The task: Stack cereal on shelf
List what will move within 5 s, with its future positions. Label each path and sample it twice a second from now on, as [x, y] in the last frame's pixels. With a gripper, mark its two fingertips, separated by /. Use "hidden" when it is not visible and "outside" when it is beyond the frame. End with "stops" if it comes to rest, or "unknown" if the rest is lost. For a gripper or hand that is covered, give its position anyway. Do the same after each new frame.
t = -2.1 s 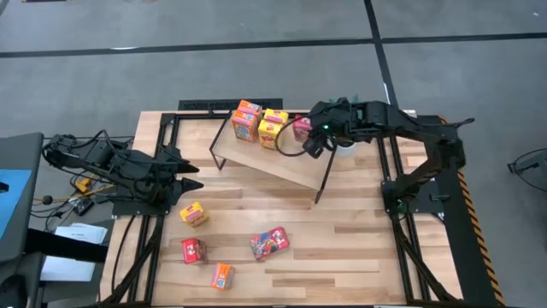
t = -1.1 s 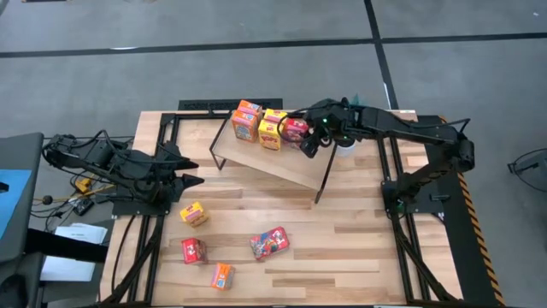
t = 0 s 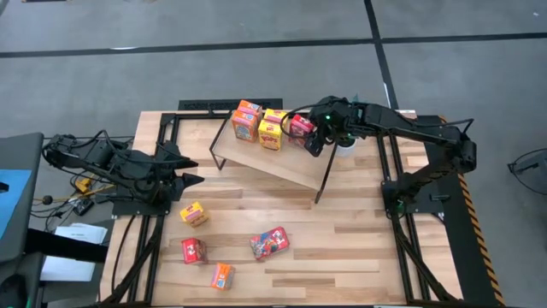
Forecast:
robot's right gripper: [303, 136]/[311, 124] [302, 136]/[310, 124] [308, 135]/[317, 119] [320, 132]/[322, 127] [316, 136]/[316, 136] [314, 129]/[314, 129] [315, 128]/[316, 126] [318, 136]/[318, 135] [311, 135]/[311, 134] [314, 127]/[315, 126] [315, 125]/[316, 124]

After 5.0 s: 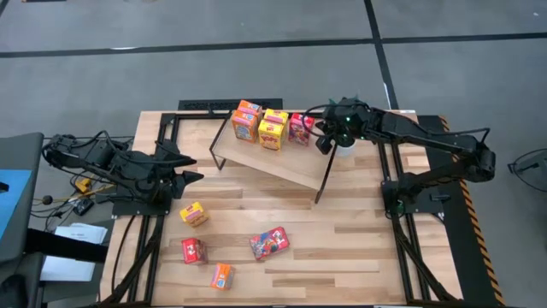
red cereal box: [194, 251] [194, 251] [194, 251] [194, 251] [194, 251] [195, 250] [199, 248] [209, 243] [218, 238] [227, 233] [236, 230]
yellow cereal box: [194, 215] [194, 215] [194, 215] [194, 215] [194, 215] [194, 215] [194, 215] [194, 215] [199, 209] [205, 204] [208, 202]
orange cereal box: [222, 276] [222, 276] [222, 276] [222, 276] [222, 276] [222, 276] [222, 276] [222, 276] [224, 277] [236, 277] [247, 277]
robot's left gripper: [198, 161]/[204, 175] [198, 169]/[202, 183] [192, 189]/[193, 203] [180, 214]/[179, 229] [170, 233]/[173, 251] [178, 246]/[184, 264] [195, 240]/[201, 257] [206, 237]/[210, 254] [216, 231]/[218, 248] [225, 226]/[226, 243] [234, 223]/[234, 239]
robot's right gripper: [315, 125]/[316, 124] [320, 153]/[321, 150] [274, 234]/[271, 217] [250, 258]/[248, 237] [264, 267]/[264, 245] [261, 260]/[261, 239] [260, 256]/[260, 235] [250, 238]/[253, 218] [245, 233]/[247, 212] [246, 232]/[245, 211] [253, 236]/[246, 217]

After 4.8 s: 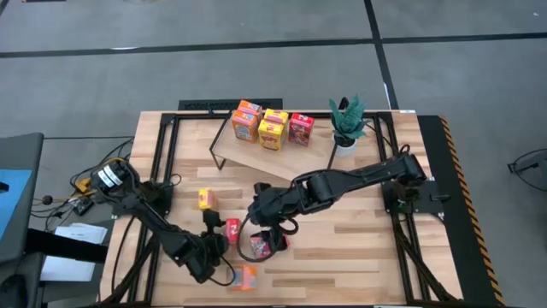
red cereal box: [232, 230] [240, 231] [245, 230] [247, 227] stops
orange cereal box: [244, 277] [253, 277] stops
robot's left gripper: [231, 223]/[232, 240] [236, 222]/[234, 238] [244, 219]/[240, 234] [239, 215]/[236, 230] stops
robot's right gripper: [252, 238]/[247, 218] [256, 226]/[246, 209] [258, 224]/[247, 207] [255, 227]/[245, 211] [252, 223]/[244, 206] [250, 218]/[243, 202] [251, 222]/[242, 205] [254, 227]/[246, 211] [256, 225]/[248, 210] stops

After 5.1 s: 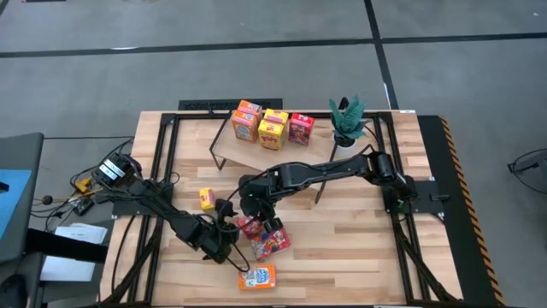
red cereal box: [250, 226] [262, 209] [289, 166] [294, 142] [294, 141] [293, 142] [296, 143] [301, 146] stops
robot's left gripper: [238, 213]/[236, 229] [231, 205]/[231, 222] [217, 191]/[222, 210] [215, 188]/[220, 208] stops
robot's right gripper: [254, 221]/[251, 214] [263, 204]/[261, 196] [298, 162]/[300, 152] [300, 140]/[304, 131] [298, 140]/[303, 131] [299, 142]/[304, 133] [298, 141]/[303, 132] [298, 141]/[305, 130] [299, 141]/[306, 129] [324, 140]/[327, 135] [322, 157]/[323, 156]

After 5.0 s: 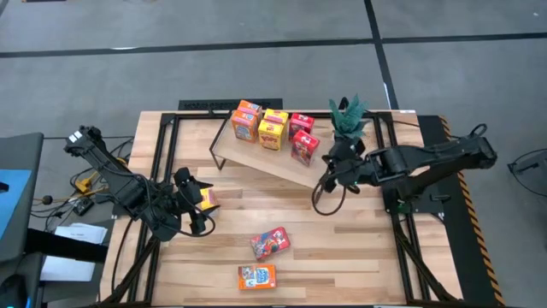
red cereal box: [304, 147] [301, 144] [298, 140] stops
robot's right gripper: [322, 157]/[323, 156] [312, 151]/[314, 150] [309, 147]/[310, 146] [306, 145]/[307, 144] [307, 144]/[309, 143] [313, 132]/[314, 130] [313, 128]/[314, 128] [311, 126]/[312, 126] [313, 123]/[314, 122] stops

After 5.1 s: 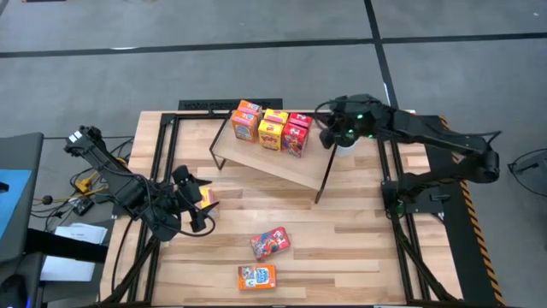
red cereal box: [270, 243] [270, 243] [270, 243] [270, 243] [270, 243] [270, 243] [270, 243] [271, 243] [272, 248] [262, 253] [269, 252]
robot's left gripper: [214, 183]/[220, 202] [212, 208]/[212, 228] [217, 215]/[220, 234] [244, 249]/[245, 253] [259, 243]/[259, 243] [254, 242]/[254, 242] [247, 245]/[247, 245] [254, 241]/[254, 241] [253, 247]/[253, 247] stops
robot's right gripper: [317, 119]/[318, 118] [306, 191]/[307, 179] [285, 252]/[288, 238] [289, 251]/[292, 246] [295, 250]/[296, 249] [295, 248]/[296, 246] [293, 243]/[293, 242] [292, 242]/[293, 241] [293, 244]/[294, 242] [293, 244]/[294, 243] [285, 257]/[286, 255]

